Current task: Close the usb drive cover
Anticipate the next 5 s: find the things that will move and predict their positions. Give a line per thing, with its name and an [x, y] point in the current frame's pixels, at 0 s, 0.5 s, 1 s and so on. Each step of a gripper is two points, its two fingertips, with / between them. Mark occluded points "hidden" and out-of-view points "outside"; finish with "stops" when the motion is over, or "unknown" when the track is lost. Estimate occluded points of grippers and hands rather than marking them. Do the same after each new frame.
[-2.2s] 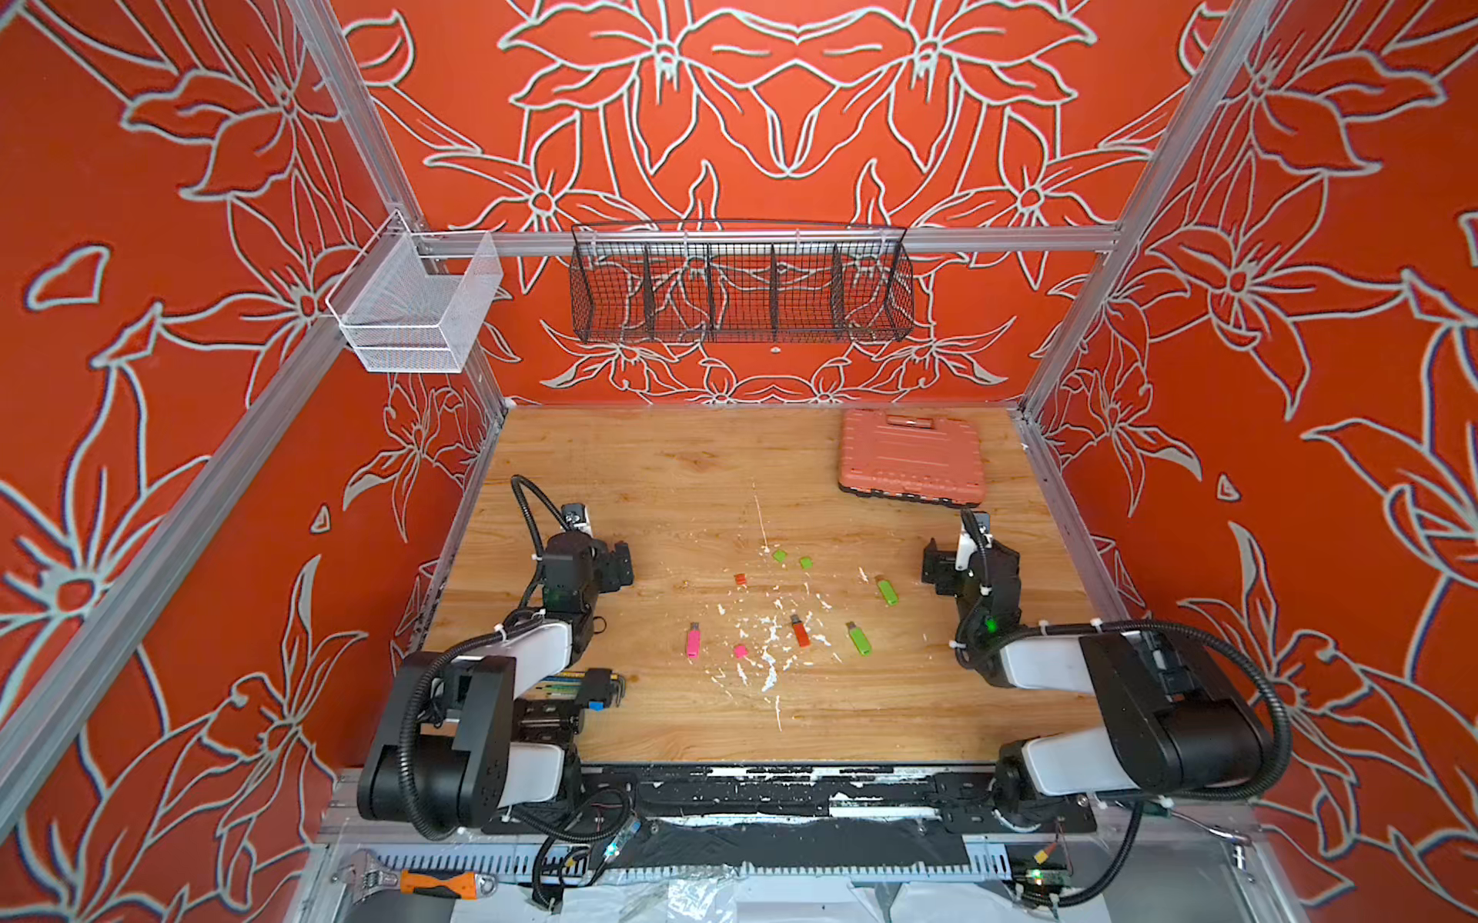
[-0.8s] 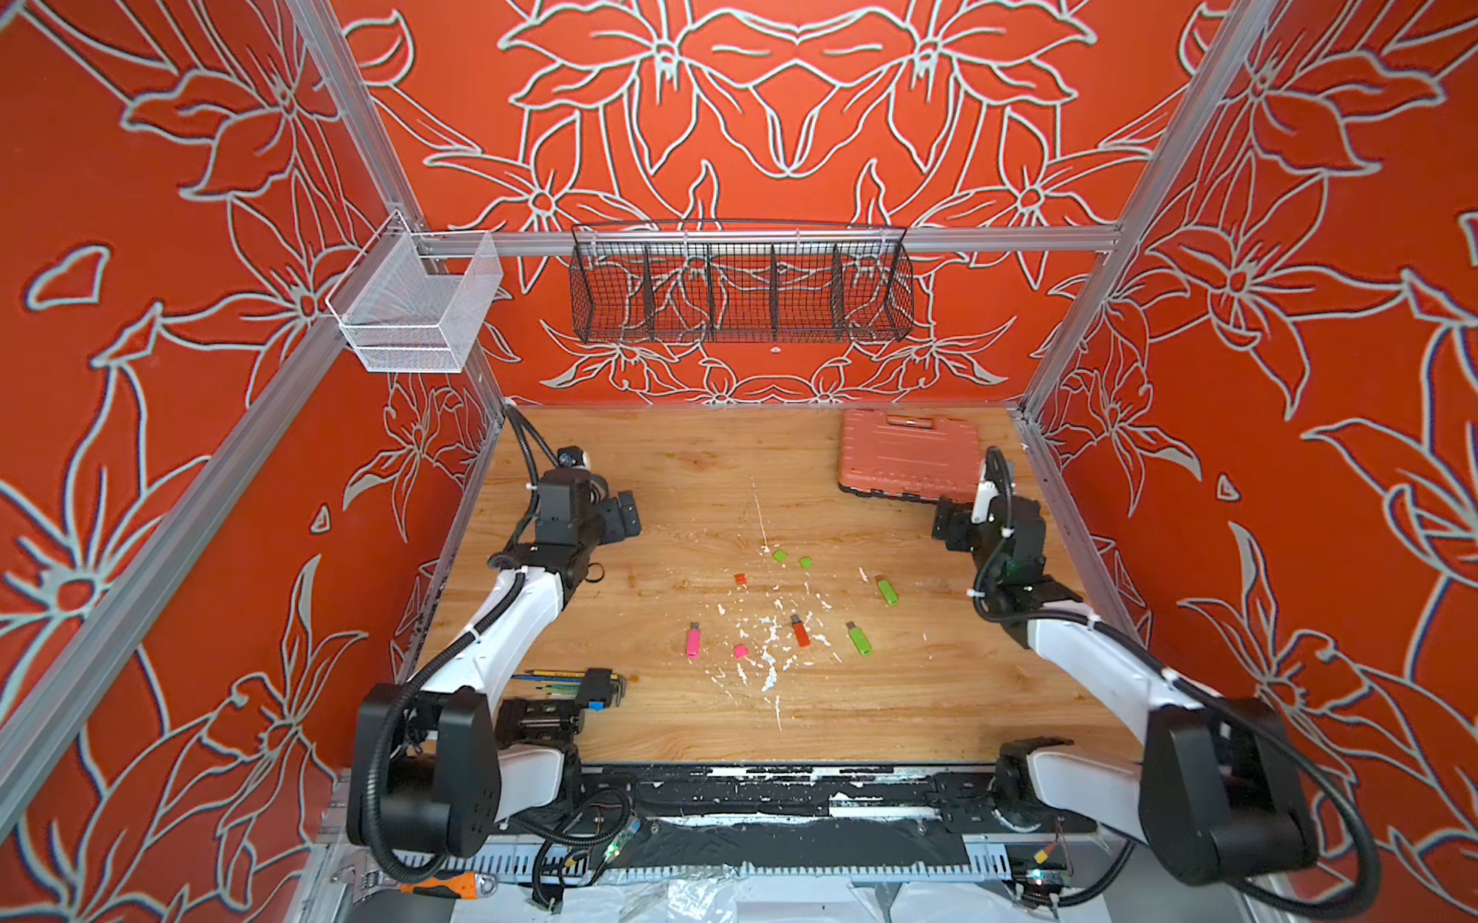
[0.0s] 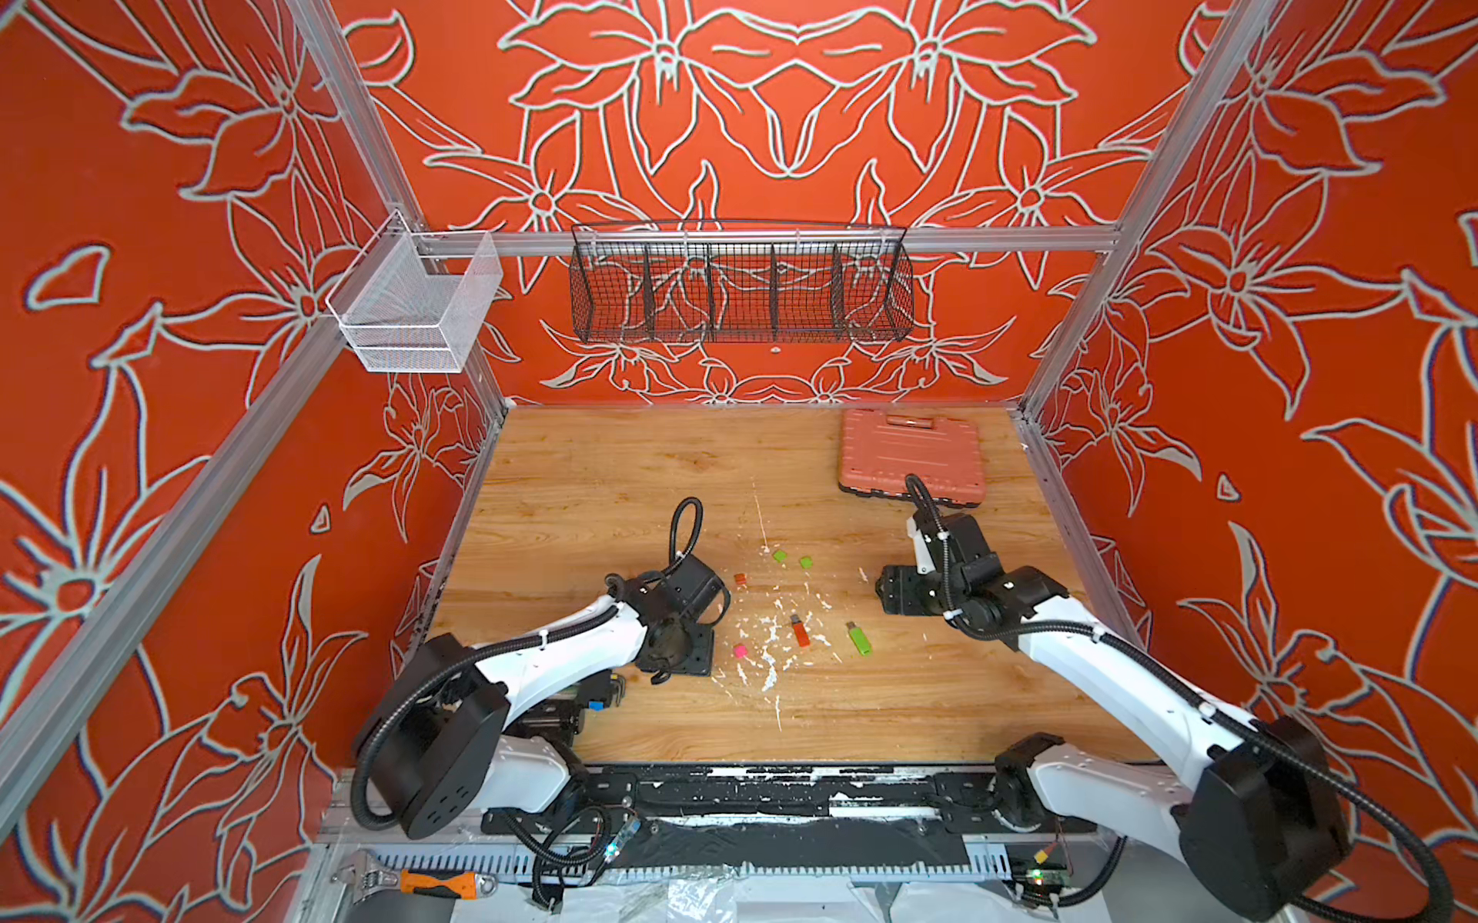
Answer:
pink USB drive: hidden hidden hidden hidden hidden hidden hidden hidden [735, 595] [794, 572] [794, 570]
robot's left gripper: [669, 658]/[704, 661] [676, 647]/[706, 651] [689, 643]/[696, 644] [644, 601]/[651, 599] [637, 608]/[645, 606] [637, 611]/[644, 609] [637, 611]/[644, 609] [643, 611]/[650, 610] [745, 589]/[749, 588] [792, 577]/[794, 578] [791, 575]/[793, 576]
robot's right gripper: [879, 586]/[923, 587] [867, 595]/[910, 595] [836, 605]/[877, 601] [748, 627]/[783, 617] [730, 643]/[755, 633] [732, 656]/[752, 646] [732, 655]/[748, 647] [736, 650]/[746, 645] [797, 523]/[804, 521] [792, 518]/[793, 514] [800, 531]/[800, 527]

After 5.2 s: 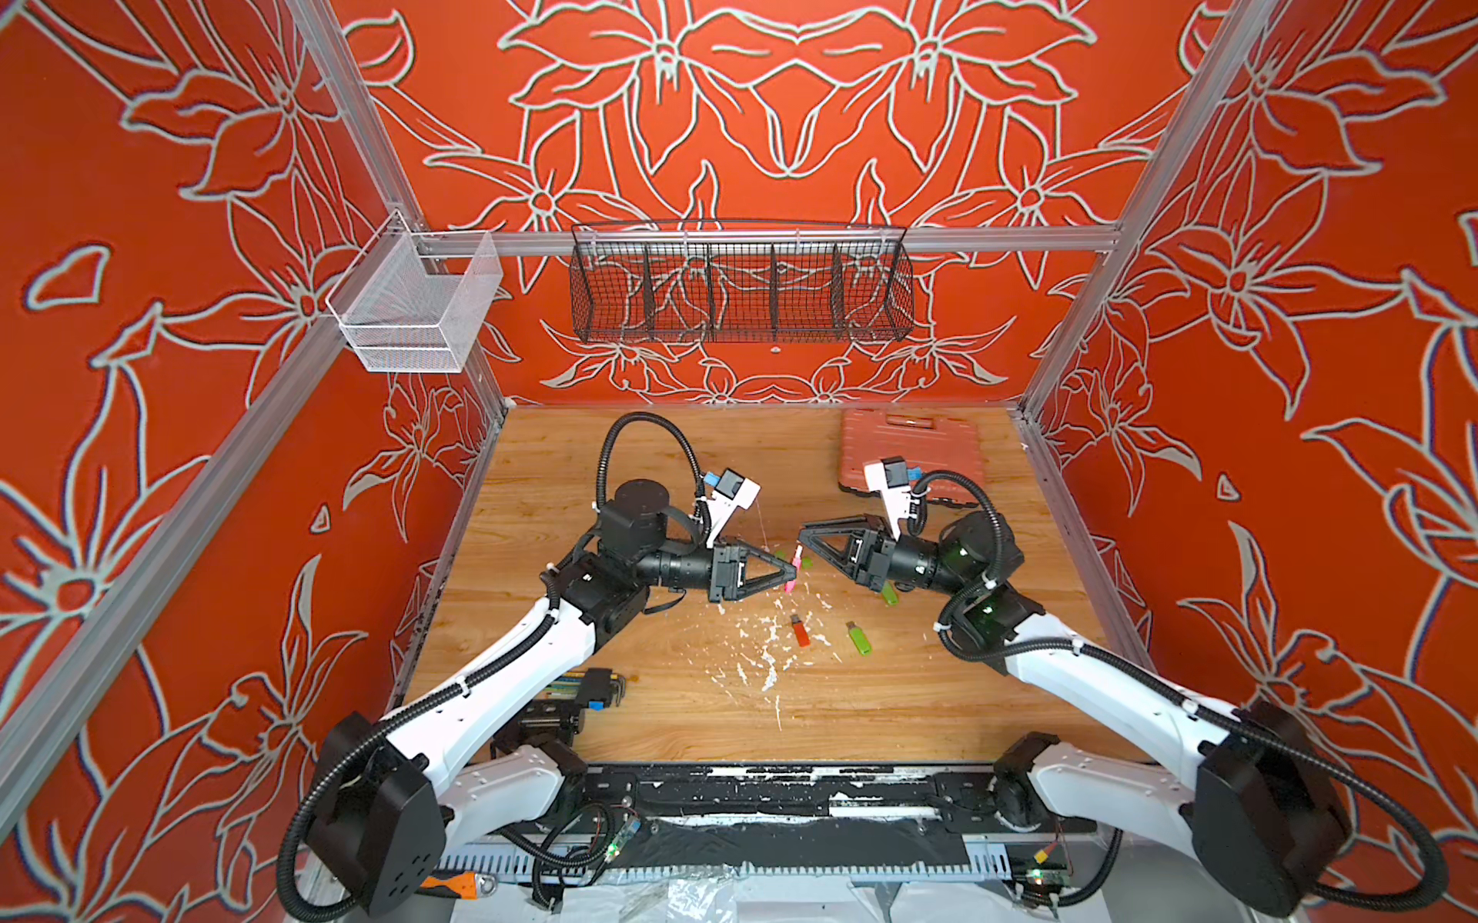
robot's left gripper: [792, 572]/[794, 574] [793, 569]/[794, 571] [794, 567]/[796, 569] [793, 566]/[795, 568] [796, 560]/[798, 563] [799, 559]/[801, 561] [800, 547]/[802, 550] stops

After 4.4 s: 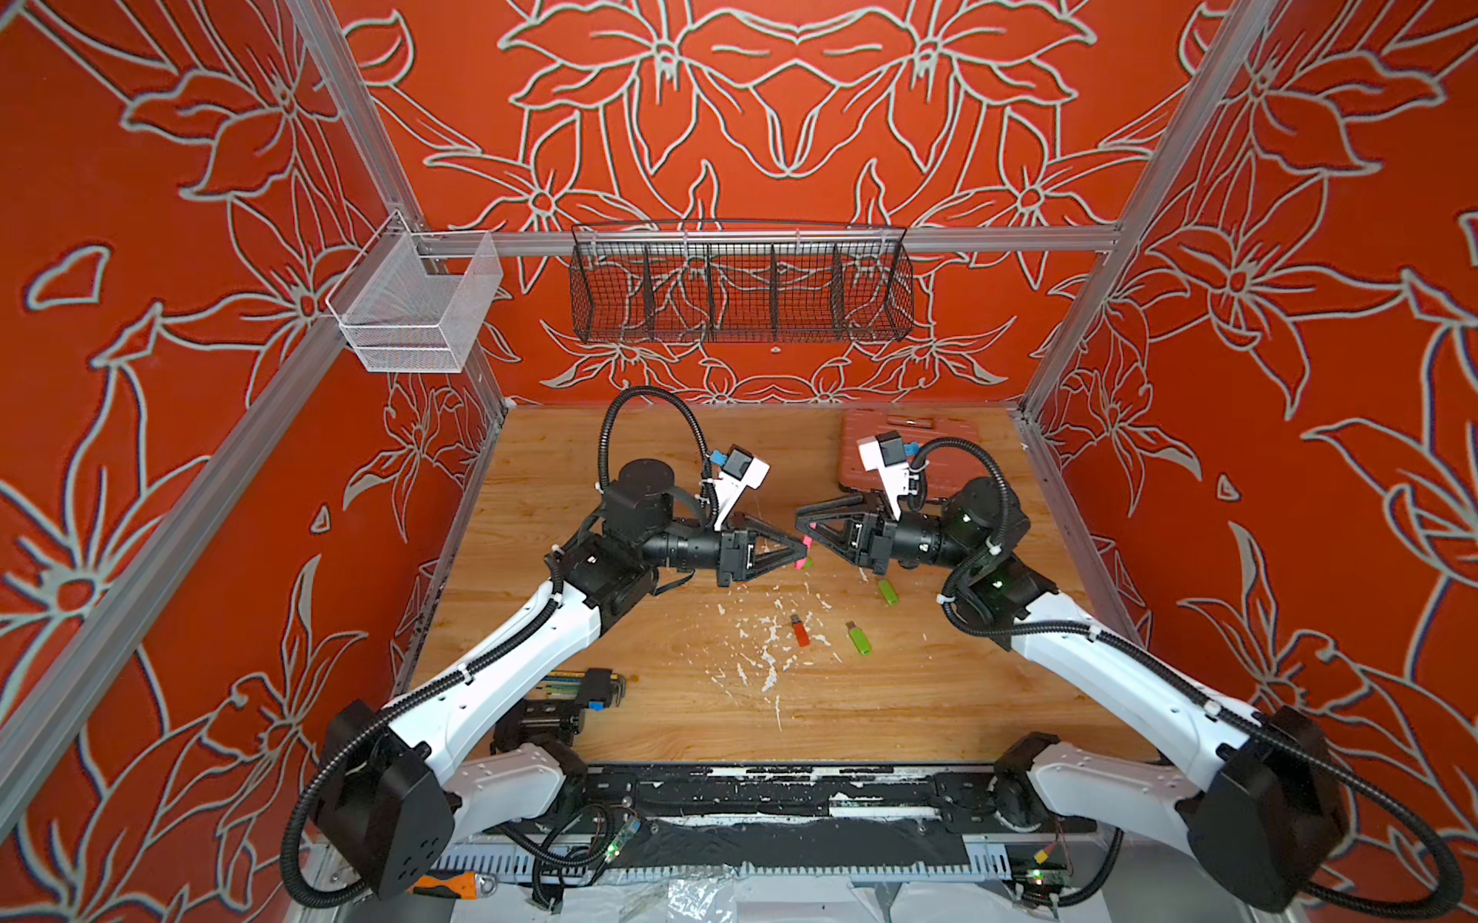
pink USB drive: [801, 551] [807, 547] [811, 545] hidden [813, 535] [812, 538] [811, 538] [814, 529] [820, 512] [824, 496] [836, 517]
pink USB cap: [806, 540] [810, 532] [813, 526] hidden [814, 525] [812, 533] [811, 533] [814, 524] [820, 508] [824, 491] [836, 512]
robot's left gripper: [803, 549]/[804, 552] [806, 542]/[808, 546] [808, 544]/[814, 556] [814, 543]/[815, 547] [814, 546]/[815, 549] [814, 547]/[815, 550] [814, 547]/[815, 551] [819, 539]/[820, 542] [824, 517]/[825, 521] [827, 500]/[827, 503] [841, 526]/[842, 529]
robot's right gripper: [798, 521]/[797, 513] [798, 522]/[797, 516] [798, 518]/[798, 512] [796, 519]/[796, 514] [814, 520]/[817, 500] [801, 515]/[804, 502] [802, 510]/[805, 499] [804, 507]/[805, 501] [810, 492]/[811, 487] [812, 476]/[816, 473] [822, 484]/[831, 475]

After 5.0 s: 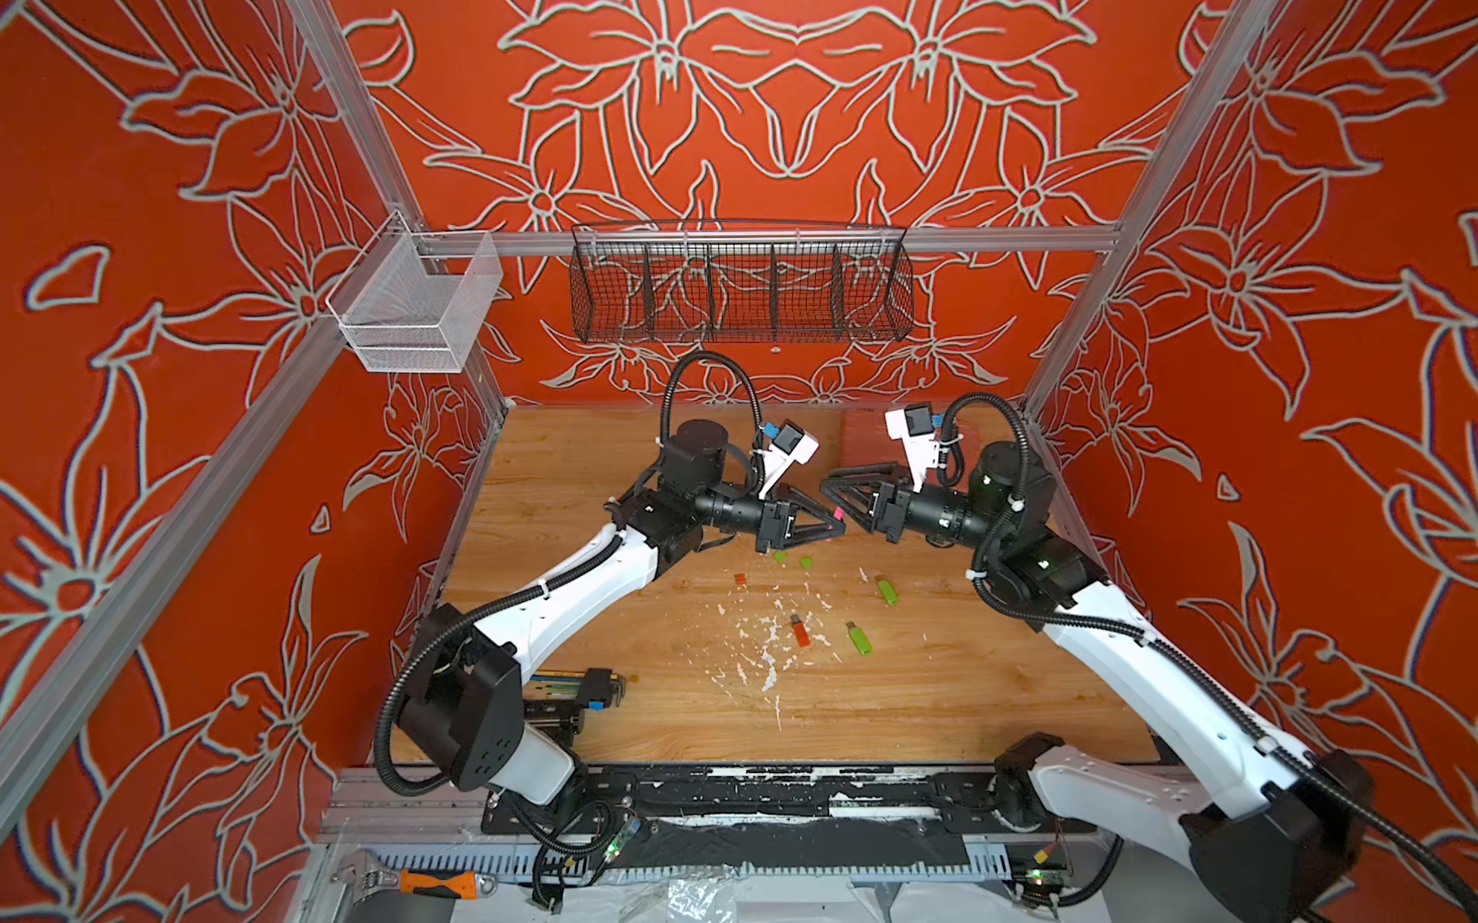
pink USB drive: [836, 517] [779, 553] hidden [697, 632] stops
pink USB cap: [836, 512] [781, 545] hidden hidden hidden [702, 616] [702, 616] [702, 616] [702, 616] hidden hidden
robot's left gripper: [841, 526]/[842, 529] [815, 540]/[818, 543] [704, 627]/[710, 627] [690, 634]/[703, 634] [672, 616]/[712, 614] [658, 581]/[704, 574] [653, 596]/[698, 589] [745, 604]/[783, 616] [783, 618]/[809, 637] [776, 622]/[798, 638] [781, 628]/[798, 641]
robot's right gripper: [822, 484]/[831, 475] [847, 471]/[867, 462] [841, 528]/[867, 524] [844, 535]/[871, 531] [852, 540]/[881, 536] [782, 635]/[808, 624] [774, 650]/[799, 641] [844, 582]/[873, 581] [879, 598]/[911, 600] stops

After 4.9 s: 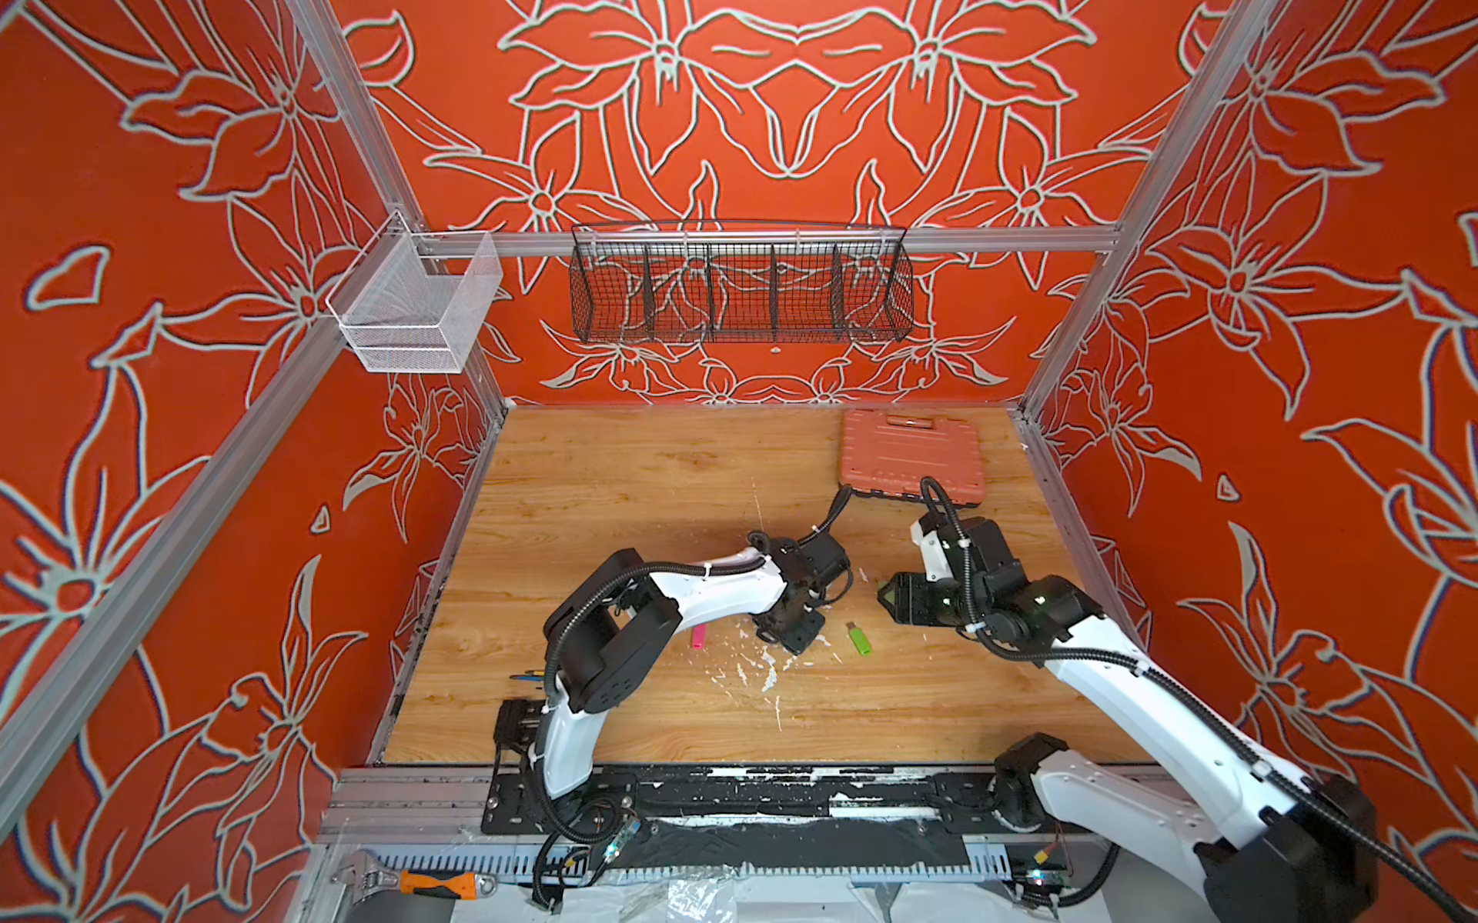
orange USB cap: hidden hidden [739, 579] hidden hidden hidden hidden hidden hidden [799, 628] [799, 628]
robot's left gripper: [781, 628]/[800, 643] [776, 627]/[780, 630] [707, 572]/[712, 572] [690, 587]/[696, 588] stops
robot's right gripper: [880, 595]/[912, 597] [878, 593]/[911, 592] [754, 573]/[781, 563] [723, 575]/[748, 561] [738, 576]/[747, 570] [790, 622]/[801, 615] [802, 611]/[824, 604] [800, 641]/[824, 637] [789, 636]/[813, 631] [769, 641]/[792, 636] [775, 617]/[797, 603]

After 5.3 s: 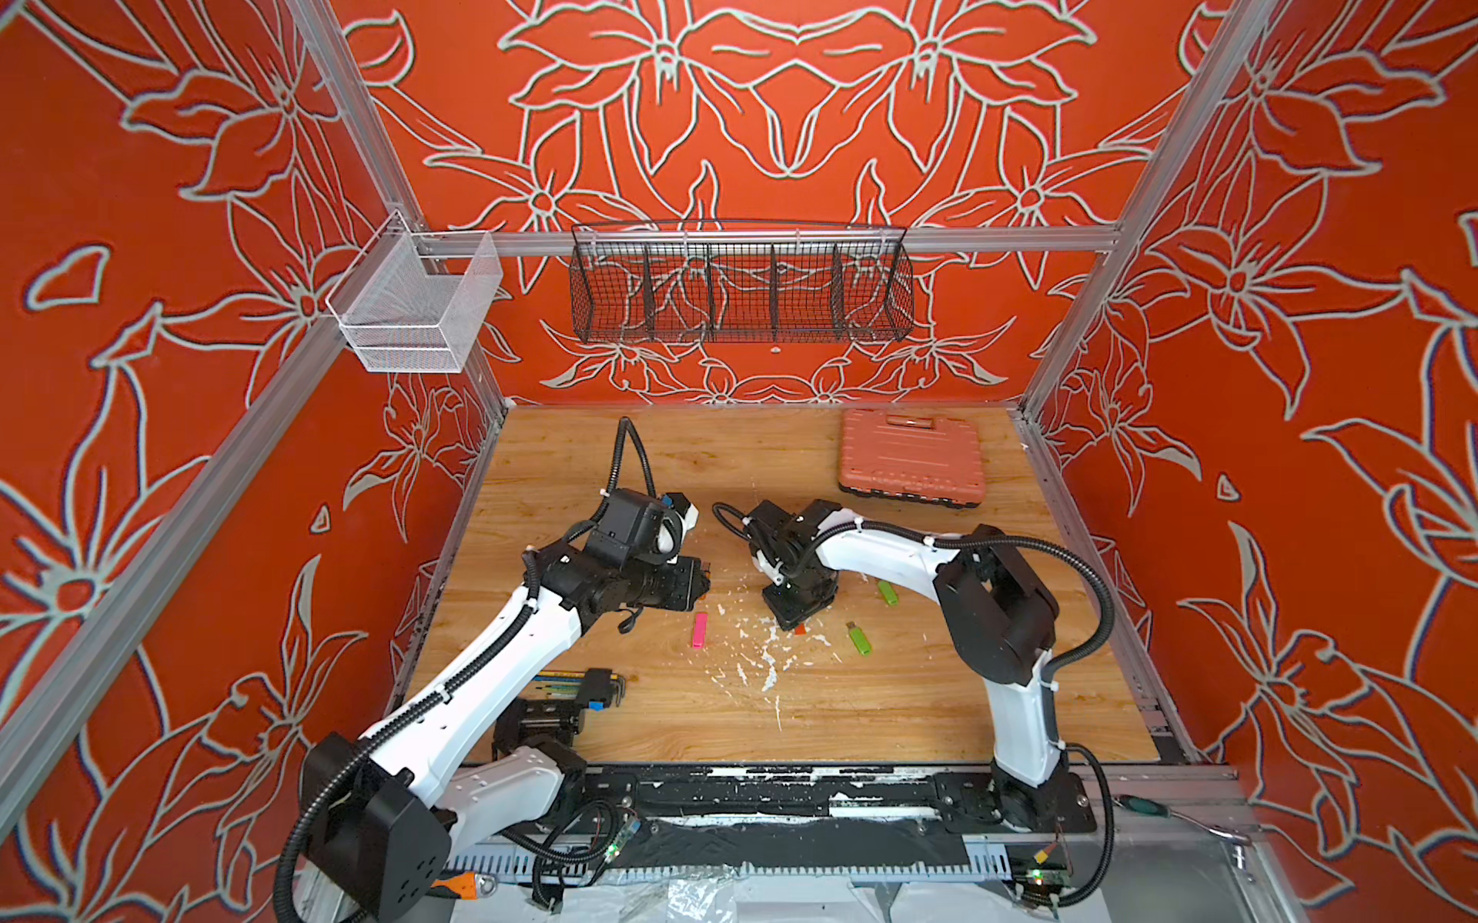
robot's left gripper: [701, 585]/[706, 586] [702, 585]/[708, 586] [705, 588]/[710, 589] [706, 587]/[711, 587] [706, 588]/[711, 589] [703, 589]/[709, 590] [700, 590]/[706, 590] [701, 590]/[706, 591] [701, 590]/[706, 591] [702, 591]/[707, 591] [750, 588]/[754, 589]
robot's right gripper: [783, 627]/[804, 613] [786, 628]/[809, 617] [770, 635]/[793, 627] [776, 638]/[796, 626] [783, 643]/[796, 627] [780, 652]/[791, 631] [789, 646]/[799, 625] [790, 642]/[798, 625] [789, 641]/[797, 624] [791, 638]/[796, 629] [807, 545]/[812, 544]

